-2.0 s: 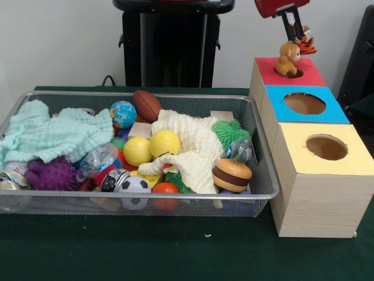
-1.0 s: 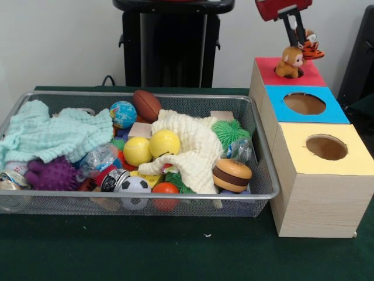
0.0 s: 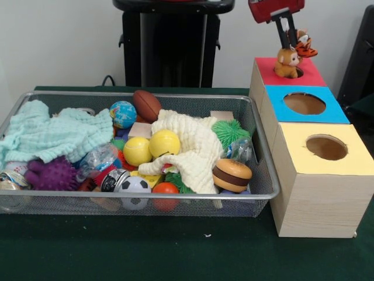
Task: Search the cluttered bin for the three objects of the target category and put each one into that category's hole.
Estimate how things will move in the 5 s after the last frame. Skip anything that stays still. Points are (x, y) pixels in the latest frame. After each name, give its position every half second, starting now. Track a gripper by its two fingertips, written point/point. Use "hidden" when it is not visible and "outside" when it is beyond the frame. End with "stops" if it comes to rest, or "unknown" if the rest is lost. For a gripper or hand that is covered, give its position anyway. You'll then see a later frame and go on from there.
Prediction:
brown plush monkey: (286, 63) (284, 65) (284, 66) (286, 68) stops
orange plush tiger: (304, 45) (298, 48) (299, 50) (303, 52) (303, 53) (300, 52) (296, 51) (295, 51) (296, 54) (301, 62) (309, 72)
gripper: (288, 47)/(288, 47) (284, 49)/(284, 49) (283, 52)/(283, 52) (285, 56)/(285, 56) (284, 56)/(284, 56) (279, 58)/(279, 58) (274, 59)/(274, 59) (274, 60)/(274, 60) (274, 61)/(274, 61) (273, 62)/(273, 62) (283, 59)/(262, 64)

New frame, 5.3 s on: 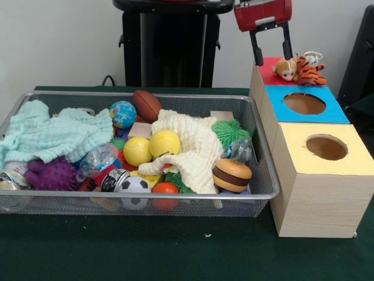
orange plush tiger: (310, 71) (295, 68) (286, 67) stops
gripper: (282, 59)/(261, 64) (281, 56)/(260, 60) (278, 51)/(257, 55) (281, 48)/(259, 53) (270, 50)/(270, 50) (269, 50)/(269, 50) (271, 57)/(271, 57) (278, 63)/(278, 63) (283, 65)/(283, 65) (286, 65)/(286, 65) (285, 61)/(285, 61)

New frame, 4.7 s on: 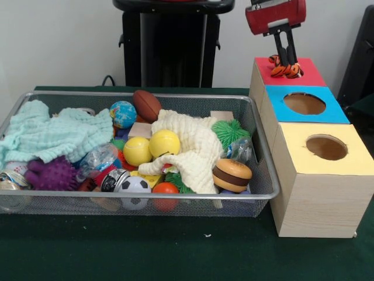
gripper: (286, 64)/(286, 64) (284, 59)/(284, 59) (285, 59)/(285, 59) (279, 63)/(279, 63) (272, 63)/(272, 63) (267, 62)/(267, 62) (265, 63)/(265, 63) (271, 63)/(271, 63) (276, 63)/(276, 63) (279, 63)/(279, 63) (280, 63)/(280, 63)

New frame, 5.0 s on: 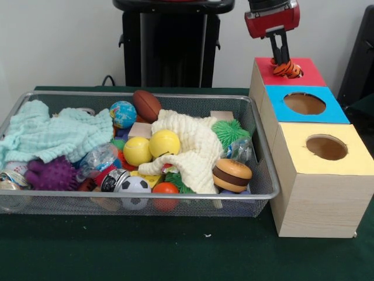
gripper: (280, 63)/(280, 63) (277, 64)/(277, 64) (281, 71)/(281, 71) (282, 74)/(282, 74) (277, 65)/(277, 65) (269, 55)/(269, 55) (254, 65)/(254, 65) (229, 73)/(229, 73) (205, 83)/(205, 83) (192, 94)/(169, 96) (184, 106)/(163, 106)

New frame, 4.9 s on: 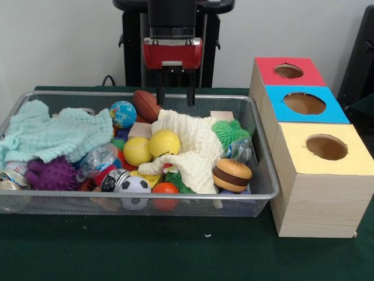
cream cloth: (187, 149) (187, 149) (187, 149) (185, 150) (182, 150) (175, 148) (156, 140) (139, 135) (135, 135) (119, 129) (114, 125)
yellow smiley ball: (165, 145) (165, 145) (165, 145) (164, 148) (159, 152) (149, 157) (137, 157) (132, 156) (132, 156) (129, 155) (136, 155)
yellow tennis ball: (138, 151) (138, 151) (138, 151) (136, 151) (133, 152) (126, 152) (110, 150) (99, 150) (98, 151) (96, 149) (103, 147)
crushed clear plastic bottle: (97, 162) (97, 162) (97, 162) (97, 162) (97, 162) (94, 161) (84, 159) (77, 157) (75, 157) (74, 157) (78, 157)
mint green cloth: (54, 133) (54, 133) (54, 133) (54, 133) (54, 133) (53, 133) (49, 133) (43, 133) (42, 133) stops
gripper: (184, 105)/(162, 105) (187, 119)/(167, 119) (187, 133)/(168, 132) (181, 138)/(162, 138) (167, 146)/(167, 146) (153, 140)/(153, 140) (116, 124)/(116, 124) (95, 121)/(95, 121) (97, 120)/(97, 120) (84, 111)/(84, 111) (74, 104)/(51, 104)

